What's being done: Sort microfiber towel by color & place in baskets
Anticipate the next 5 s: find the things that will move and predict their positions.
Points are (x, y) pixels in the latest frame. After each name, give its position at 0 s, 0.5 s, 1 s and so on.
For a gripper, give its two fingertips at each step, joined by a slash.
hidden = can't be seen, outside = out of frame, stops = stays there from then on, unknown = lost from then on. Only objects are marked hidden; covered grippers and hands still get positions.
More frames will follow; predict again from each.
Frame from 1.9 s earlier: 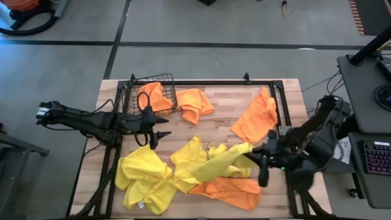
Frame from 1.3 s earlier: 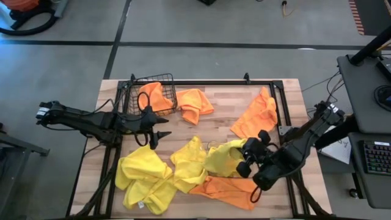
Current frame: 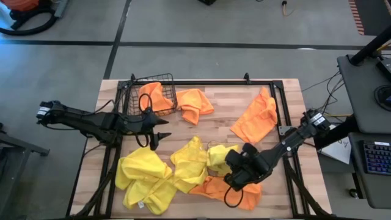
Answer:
robot's left gripper: (169, 123)/(171, 133) (167, 124)/(170, 134) (167, 124)/(170, 134) (167, 124)/(170, 134) (167, 124)/(170, 134) (167, 124)/(170, 134) (174, 124)/(176, 135) (190, 120)/(190, 131) (196, 111)/(196, 121) (197, 109)/(197, 118) (196, 105)/(196, 114)
robot's right gripper: (232, 163)/(232, 163) (237, 160)/(238, 158) (249, 156)/(253, 150) (233, 149)/(234, 149) (233, 152)/(233, 152) (232, 152)/(232, 152) (232, 156)/(234, 151) (235, 158)/(236, 148) (237, 152)/(238, 140) stops

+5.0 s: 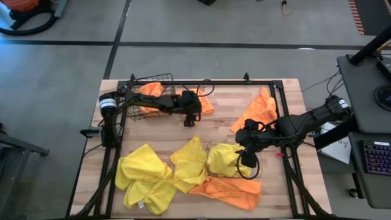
orange microfiber towel: (194, 105) (194, 104) (196, 103) (191, 98) (171, 90) (153, 91) (150, 96) (149, 99) stops
robot's left gripper: (196, 105)/(196, 114) (195, 107)/(196, 114) (197, 110)/(197, 110) (197, 96)/(197, 96) (169, 84)/(169, 84) (147, 85)/(147, 85) (141, 91)/(141, 91) (139, 97)/(139, 97) (141, 95)/(143, 96) (137, 92)/(146, 97) (141, 86)/(150, 93)
robot's right gripper: (235, 152)/(237, 140) (235, 152)/(236, 141) (235, 152)/(236, 141) (233, 150)/(234, 139) (232, 151)/(233, 139) (231, 150)/(232, 138) (231, 149)/(232, 138) (231, 149)/(232, 137) (231, 149)/(232, 137) (230, 147)/(232, 136) (229, 142)/(232, 131)

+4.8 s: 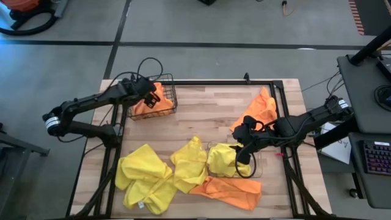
orange microfiber towel: (257, 118) (257, 118) (257, 118) (257, 118) (257, 118) (257, 118) (256, 118) (252, 117) (243, 105) (216, 111) (195, 115)
robot's left gripper: (138, 87)/(148, 94) (156, 97)/(163, 106) (178, 131)/(178, 144) (178, 136)/(177, 148) (178, 135)/(177, 148) (178, 135)/(177, 148) (178, 132)/(178, 145) (178, 127)/(180, 138) (181, 129)/(180, 141) (181, 114)/(182, 126) (184, 111)/(187, 122)
robot's right gripper: (230, 146)/(232, 135) (227, 130)/(232, 121) (235, 113)/(242, 107) (238, 112)/(245, 106) (248, 116)/(255, 111) (248, 115)/(255, 111) (248, 115)/(254, 112) (246, 111)/(248, 110) (238, 93)/(238, 93) (215, 95)/(215, 95) (196, 102)/(196, 102)

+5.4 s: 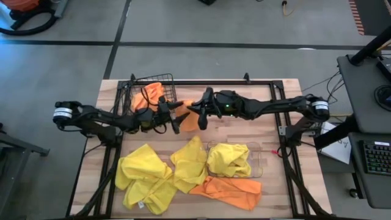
orange microfiber towel: (188, 115) (186, 115) (185, 115) (176, 104) (168, 94) (162, 87) (154, 84) (157, 89) (160, 93) stops
robot's left gripper: (184, 103)/(189, 113) (189, 109)/(191, 113) (190, 114)/(190, 114) (178, 100)/(178, 100) (170, 85)/(170, 85) (158, 75)/(158, 75) (157, 75)/(157, 75) (161, 86)/(161, 86) (165, 93)/(165, 93) (161, 89)/(164, 91) (154, 90)/(162, 95)
robot's right gripper: (187, 106)/(187, 106) (181, 109)/(181, 109) (185, 113)/(187, 107) (194, 111)/(199, 101) (195, 113)/(200, 102) stops

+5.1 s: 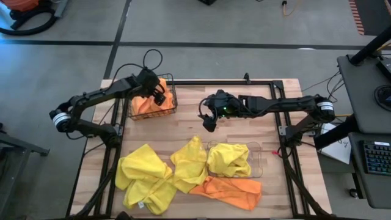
yellow microfiber towel: (190, 164) (190, 164) (190, 164) (190, 164) (190, 164) (190, 164) (190, 164) (190, 164) (189, 164) (185, 167) (210, 162)
robot's left gripper: (154, 88)/(162, 95) (151, 87)/(158, 95) (166, 94)/(167, 95) (161, 92)/(161, 93) (162, 94)/(162, 94) (166, 126)/(166, 127) (165, 131)/(165, 132) (165, 130)/(165, 130) (165, 126)/(165, 127) (164, 123)/(164, 123) (164, 123)/(164, 124)
robot's right gripper: (198, 115)/(203, 105) (200, 115)/(205, 105) (201, 115)/(205, 105) (201, 117)/(206, 107) (202, 141)/(204, 129) (195, 169)/(194, 156) (195, 183)/(193, 171) (193, 186)/(192, 176) (188, 180)/(188, 180) (179, 168)/(179, 168) (219, 145)/(219, 145)

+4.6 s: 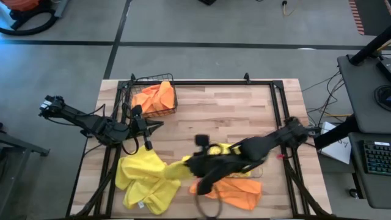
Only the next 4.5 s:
yellow microfiber towel: (185, 168) (217, 161) (227, 155) (227, 160) stops
robot's right gripper: (184, 164)/(184, 164) (228, 140)/(228, 140) (239, 134)/(239, 134) (239, 149)/(239, 149) (248, 147)/(248, 147) (241, 150)/(242, 148) (235, 149)/(239, 142) (239, 156)/(239, 156) stops

